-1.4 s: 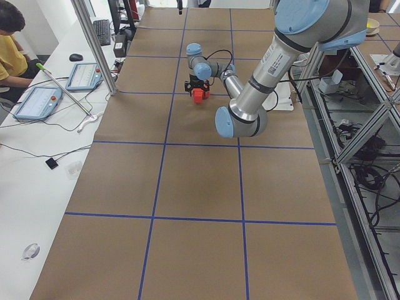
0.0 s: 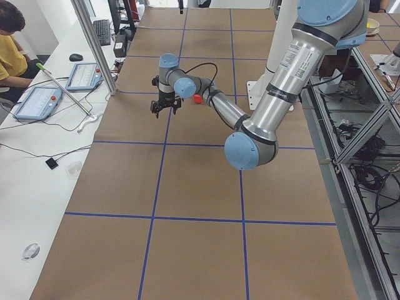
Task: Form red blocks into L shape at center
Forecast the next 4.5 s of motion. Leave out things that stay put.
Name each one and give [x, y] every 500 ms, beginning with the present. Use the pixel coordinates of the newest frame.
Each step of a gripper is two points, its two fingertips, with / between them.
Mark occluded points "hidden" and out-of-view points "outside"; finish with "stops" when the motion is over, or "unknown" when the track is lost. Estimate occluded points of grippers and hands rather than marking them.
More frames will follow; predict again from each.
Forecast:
robot's left gripper: [158, 117]/[174, 114] [155, 163]/[169, 152] [166, 199]/[176, 181] [181, 216]/[190, 194] [182, 217]/[191, 195] [183, 217]/[191, 195] [183, 219]/[191, 197] [184, 219]/[192, 197] stops
robot's right gripper: [181, 15]/[180, 9] [185, 10]/[184, 4] [189, 9]/[188, 3] [192, 8]/[191, 2] [194, 7]/[194, 1] [197, 6]/outside [200, 6]/[201, 0] stops

